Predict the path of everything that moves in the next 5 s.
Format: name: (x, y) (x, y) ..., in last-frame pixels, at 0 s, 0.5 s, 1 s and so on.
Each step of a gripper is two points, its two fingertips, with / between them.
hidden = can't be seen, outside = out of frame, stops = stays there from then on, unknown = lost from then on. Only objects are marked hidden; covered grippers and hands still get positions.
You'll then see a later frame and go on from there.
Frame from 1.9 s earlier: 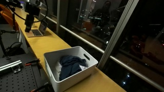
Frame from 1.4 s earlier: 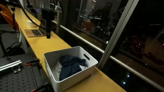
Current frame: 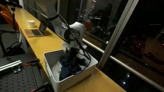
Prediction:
white plastic bin: (69, 68) (67, 67) (66, 65) (64, 64) stops
navy blue garment: (71, 67) (66, 61) (61, 55) (56, 48) (51, 23) (45, 8) (40, 4) (44, 8) (52, 18) (52, 27) (51, 37)
lavender checkered shirt: (74, 69) (71, 65) (67, 61) (63, 57) (57, 43) (47, 33) (40, 26) (43, 26) (51, 33) (52, 38) (51, 43)
off-white towel: (62, 68) (61, 66) (60, 64) (59, 62) stops
gripper: (73, 67)/(71, 61) (69, 70)/(68, 66) (61, 62)/(61, 62) (56, 45)/(56, 45) (52, 21)/(52, 21) (46, 1)/(46, 1) outside (46, 4)/(46, 4) (54, 14)/(54, 14) (55, 25)/(55, 25) (54, 30)/(52, 30)

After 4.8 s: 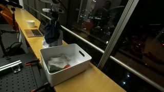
navy blue garment: (52, 33) (50, 44) (50, 46) stops
lavender checkered shirt: (52, 41) (50, 46) stops
red and green plush vegetable: (61, 69) (61, 69) (61, 69) (61, 69) (61, 69) (61, 69) (61, 69) (61, 68) (59, 67) (56, 55) (52, 35)
gripper: (55, 29)/(54, 29) (53, 30)/(51, 29) (62, 38)/(59, 36) (69, 56)/(65, 51) (65, 67)/(62, 62) (66, 70)/(63, 65) (69, 70)/(66, 65) (68, 72)/(65, 69) (63, 69)/(63, 68) (59, 53)/(59, 52) (53, 30)/(53, 30)

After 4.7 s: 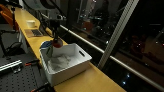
red and green plush vegetable: (55, 47) (51, 29) (53, 35) (52, 46) (52, 46) (52, 46) (52, 46) (52, 46) (52, 46) (52, 46) hidden
off-white towel: (59, 62) (59, 62) (59, 62) (59, 62) (59, 62) (59, 62) (59, 62) (59, 62) (59, 63) (58, 59) (55, 47)
gripper: (56, 43)/(56, 42) (53, 23)/(53, 23) (55, 28)/(55, 28) (56, 37)/(53, 35) (64, 44)/(61, 40) (66, 53)/(63, 48) (65, 63)/(63, 57) (63, 69)/(62, 63) (64, 67)/(63, 64) (63, 58)/(62, 57) (60, 37)/(60, 37)

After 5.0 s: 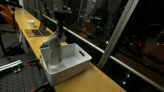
navy blue garment: (50, 46) (50, 46) (50, 46) (50, 46) (50, 46) (50, 46) (50, 46) (48, 49) (47, 51) (47, 49) (49, 44)
lavender checkered shirt: (49, 47) (49, 47) hidden hidden hidden hidden hidden hidden (45, 50) stops
off-white towel: (55, 47) (50, 25) (49, 31) (49, 38) (49, 44) (49, 44) (49, 44) (47, 45) (45, 46) (45, 43) (46, 36)
gripper: (60, 37)/(60, 37) (54, 14)/(54, 14) (54, 8)/(53, 8) (52, 16)/(51, 16) (51, 21)/(49, 19) (54, 32)/(51, 30) (57, 40)/(54, 37) (56, 47)/(52, 44) (53, 50)/(51, 47) (51, 47)/(51, 46) (50, 41)/(49, 41)

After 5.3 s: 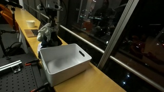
navy blue garment: (50, 41) (55, 29) (58, 17) (60, 25) (62, 35) (63, 48) (63, 64) stops
off-white towel: (47, 32) (48, 10) hidden hidden hidden (59, 33) (56, 63) stops
gripper: (52, 31)/(52, 30) (55, 8)/(55, 8) outside outside (70, 12)/(70, 12) (67, 22)/(67, 22) (64, 21)/(62, 20) (51, 20)/(48, 18) (45, 33)/(41, 31) (48, 44)/(44, 41) (54, 49)/(49, 47)

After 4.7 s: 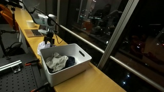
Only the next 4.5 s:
lavender checkered shirt: (47, 49) (48, 48) (50, 48) (50, 47) (54, 40) (57, 30) (56, 25) (55, 28) (58, 26) (56, 23)
gripper: (51, 47)/(46, 45) (56, 51)/(51, 49) (56, 51)/(54, 50) (56, 45)/(56, 44) (57, 32)/(56, 32) (60, 16)/(60, 16) outside outside outside outside

